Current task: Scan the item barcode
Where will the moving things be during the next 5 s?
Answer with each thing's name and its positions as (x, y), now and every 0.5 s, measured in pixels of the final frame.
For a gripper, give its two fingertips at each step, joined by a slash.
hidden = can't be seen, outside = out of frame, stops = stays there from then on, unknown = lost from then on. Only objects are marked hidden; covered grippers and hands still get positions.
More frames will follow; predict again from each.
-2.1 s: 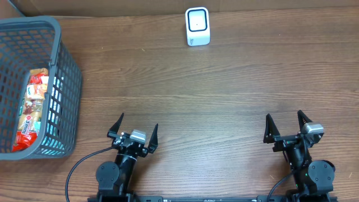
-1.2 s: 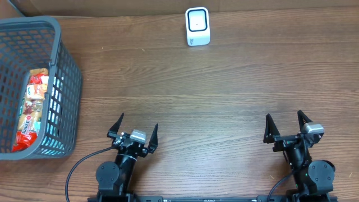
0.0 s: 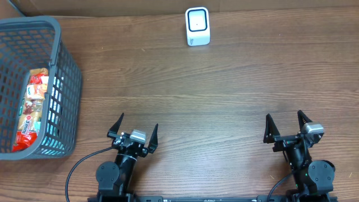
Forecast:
teal wipes packet: (46, 127) (46, 127) hidden hidden hidden (46, 127) (46, 127) (46, 127) (46, 126) (22, 107) (78, 72)
robot's left gripper: (125, 115)/(154, 124) (125, 115)/(154, 124) (115, 111)/(147, 117) (94, 72)/(131, 76) (46, 55)/(80, 39) outside/(4, 90) (20, 134)/(42, 113) (33, 134)/(56, 115) (53, 129)/(54, 129) (20, 106)/(21, 105) (44, 30)/(45, 30)

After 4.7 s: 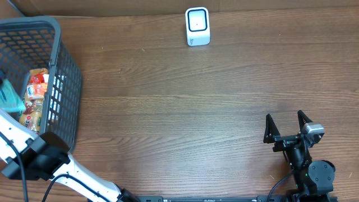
teal wipes packet: (9, 98) (113, 60) (178, 74) (215, 105) stops
white tube with gold cap: (52, 100) (52, 100) (52, 100) (52, 100) (52, 100) (52, 100) (52, 100) (51, 101) (40, 95) (25, 53) (108, 28)
small orange packet: (36, 91) (36, 91) (36, 91) (36, 91) hidden hidden (37, 91) (39, 90) hidden (43, 100) hidden
robot's left gripper: outside/(1, 85) (110, 21)/(111, 21) (209, 80)/(210, 80) (205, 83)/(228, 93) (82, 22)/(120, 16) outside/(6, 65) (25, 111)/(46, 92) (52, 120)/(65, 111) (51, 110)/(52, 109) (14, 59)/(15, 59) (127, 29)/(127, 29)

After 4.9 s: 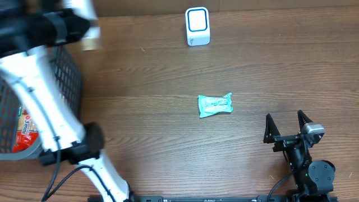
white tube with gold cap: (86, 20) (192, 61) (203, 93) (199, 99) stops
robot's left gripper: (92, 27)/(93, 26) (197, 74)/(197, 74) (193, 103)/(199, 109) (183, 77)/(203, 93) (44, 34)/(78, 16) outside/(12, 71) (35, 105)/(52, 83) (51, 113)/(68, 95) (61, 103)/(64, 100) (20, 62)/(23, 59) (123, 17)/(128, 17)

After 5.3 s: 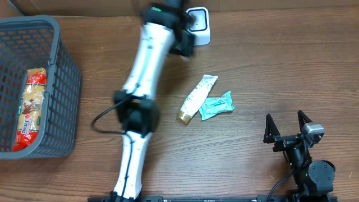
small orange packet: (185, 55) (212, 83) (216, 91) stops
long spaghetti pack: (31, 109) (31, 109) (31, 109) (31, 109) (31, 109) (31, 109) (31, 109) (31, 109) (33, 108) (34, 100) (11, 67)
robot's left gripper: (190, 55)/(193, 56) (220, 84)/(223, 86) (213, 89)/(226, 98) (195, 57)/(219, 71) (13, 50)/(47, 27) outside/(23, 66) (17, 89)/(45, 80) (16, 107)/(43, 101) (26, 110)/(43, 107) (35, 103)/(36, 102) (5, 57)/(5, 57)

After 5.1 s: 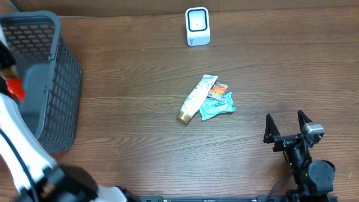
small orange packet: (218, 90) (218, 90) (217, 90) (217, 90) (217, 90) (217, 90) (217, 90) (217, 90) (216, 91) (213, 93) (226, 64)
long spaghetti pack: (6, 59) (85, 57) (168, 75) (174, 91) stops
robot's left gripper: outside (82, 34)/(82, 34) (172, 84)/(172, 84) (164, 87)/(188, 85) (133, 48)/(163, 46) (102, 56)/(133, 51) stops
robot's right gripper: (268, 115)/(298, 111) (268, 115)/(298, 111) (268, 115)/(298, 111) (268, 115)/(298, 111) (269, 114)/(299, 108) (257, 109)/(284, 97) (220, 81)/(242, 76) (219, 84)/(233, 89) (216, 85)/(224, 90) (217, 92)/(218, 92) (229, 64)/(229, 64)

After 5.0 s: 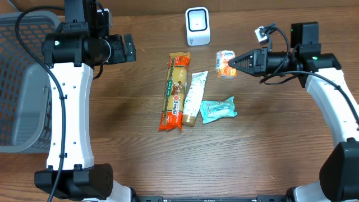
small orange packet: (226, 64) (217, 54) (214, 40) (215, 40) (218, 35) (209, 26) (200, 17) (201, 16) (240, 31) (302, 89) (307, 114)
robot's right gripper: (229, 64)/(229, 64) (219, 50)/(219, 50) (221, 36)/(221, 36) (214, 55)/(214, 55) (217, 10)/(217, 10) (202, 4)/(202, 4) (199, 16)/(199, 16) (198, 22)/(198, 22) (267, 34)/(267, 34) (310, 92)/(311, 92) (297, 91)/(312, 105)

